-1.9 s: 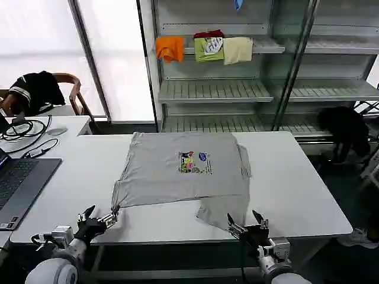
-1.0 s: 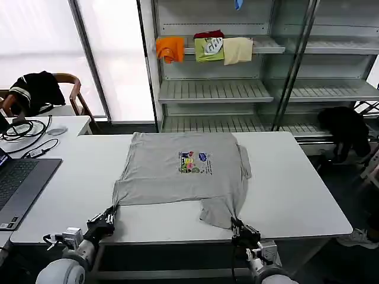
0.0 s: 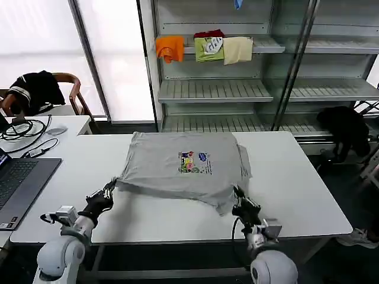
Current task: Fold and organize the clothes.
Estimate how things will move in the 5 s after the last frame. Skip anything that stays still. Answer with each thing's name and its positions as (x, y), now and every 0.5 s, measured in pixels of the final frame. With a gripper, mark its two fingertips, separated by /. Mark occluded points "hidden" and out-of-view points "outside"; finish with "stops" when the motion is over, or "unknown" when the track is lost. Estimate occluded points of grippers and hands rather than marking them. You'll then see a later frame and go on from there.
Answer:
grey printed shirt: (186, 167) (185, 159) (184, 156) (184, 156) (184, 156) (184, 156) (184, 157) (184, 158) (185, 159) (184, 175) (182, 190)
robot's left gripper: (116, 180)/(116, 180) (122, 164)/(122, 164) (123, 160)/(123, 160) (116, 158)/(133, 158) (118, 164)/(135, 165) (119, 172)/(137, 173) (130, 175)/(130, 175) (129, 177)/(129, 177) (126, 177)/(126, 177) (111, 196)/(111, 196) (104, 219)/(104, 219)
robot's right gripper: (233, 173)/(233, 173) (226, 144)/(226, 144) (226, 136)/(226, 136) (219, 130)/(237, 129) (217, 145)/(235, 145) (231, 161)/(249, 161) (244, 169)/(244, 169) (243, 169)/(243, 169) (243, 170)/(243, 170) (247, 196)/(247, 196) (249, 215)/(249, 215)

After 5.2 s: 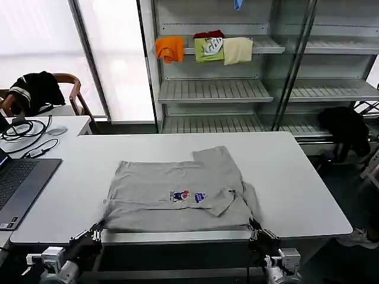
grey printed shirt: (181, 194) (179, 195) (179, 195) (179, 195) (179, 195) (179, 195) (179, 195) (179, 196) (179, 195) (179, 197) (178, 202)
robot's left gripper: (92, 221)/(115, 222) (91, 222)/(114, 221) (101, 182)/(123, 184) (116, 150)/(135, 152) (122, 151)/(139, 153) (119, 158)/(136, 160) (127, 163)/(127, 163) (129, 162)/(129, 162) (125, 155)/(125, 155) (121, 161)/(121, 161) (116, 174)/(116, 174)
robot's right gripper: (239, 218)/(262, 217) (239, 217)/(262, 216) (225, 170)/(246, 169) (209, 136)/(228, 135) (212, 139)/(229, 136) (214, 145)/(230, 143) (221, 152)/(221, 152) (219, 151)/(219, 151) (216, 142)/(216, 142) (221, 157)/(221, 157) (228, 176)/(228, 176)

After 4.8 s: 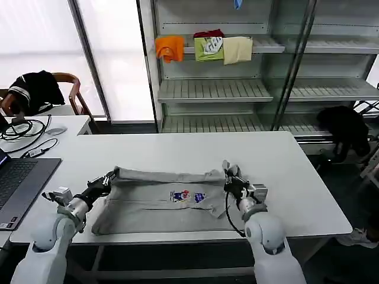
grey printed shirt: (178, 200) (177, 205) (177, 207) (177, 208) (177, 208) (178, 208) (176, 207) (149, 205) (91, 198) (127, 200) (127, 202)
robot's left gripper: (118, 169)/(118, 169) (117, 181)/(117, 181) (114, 189)/(114, 189) (105, 193)/(122, 196) (99, 195)/(118, 198) (111, 201)/(111, 201) (117, 203)/(117, 203) (85, 192)/(85, 192) (28, 170)/(28, 170) (117, 175)/(117, 175) (146, 184)/(165, 192)
robot's right gripper: (225, 170)/(225, 170) (229, 183)/(229, 183) (232, 194)/(232, 194) (224, 202)/(244, 198) (237, 190)/(258, 187) (244, 162)/(267, 161) (247, 156)/(270, 157) (248, 157)/(270, 158) (246, 166)/(267, 167) (252, 173)/(272, 175) (254, 176)/(275, 177)

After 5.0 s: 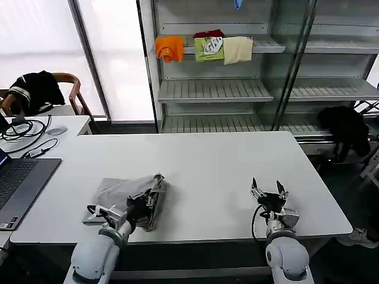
grey printed shirt: (127, 202) (128, 202) (129, 202) (129, 202) (129, 202) (124, 200) (72, 190) (48, 180) (83, 179) (133, 182) (174, 183)
robot's left gripper: (146, 184)/(165, 192) (154, 179)/(174, 185) (94, 180)/(115, 181) (84, 192)/(104, 191) (97, 198)/(97, 198) (103, 196)/(103, 196) (46, 174)/(46, 174) (12, 148)/(12, 148) (113, 181)/(113, 181) (181, 174)/(199, 181) (184, 157)/(203, 162)
robot's right gripper: (254, 176)/(275, 177) (249, 176)/(269, 177) (244, 175)/(264, 175) (245, 174)/(266, 175) (248, 173)/(269, 174) (251, 174)/(272, 175) (250, 176)/(270, 177) (251, 182)/(271, 184) (259, 188)/(280, 189) (258, 184)/(279, 185) (230, 180)/(249, 181)

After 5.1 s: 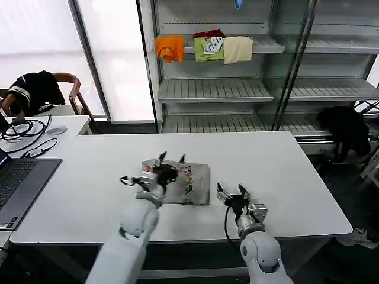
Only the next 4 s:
grey printed shirt: (174, 183) (174, 183) (170, 184) (184, 184) (201, 184) stops
robot's left gripper: (173, 154)/(193, 157) (96, 155)/(117, 154) (75, 157)/(96, 154) (73, 161)/(94, 158) (76, 163)/(97, 161) (78, 166)/(98, 164) (79, 169)/(99, 167) (84, 168)/(104, 166) (90, 166)/(110, 164)
robot's right gripper: (221, 181)/(239, 182) (201, 185)/(201, 185) (193, 188)/(193, 188) (203, 177)/(203, 177) (215, 179)/(233, 180) (223, 180)/(242, 177) (249, 172)/(270, 167) (256, 169)/(277, 164) (257, 169)/(278, 163)

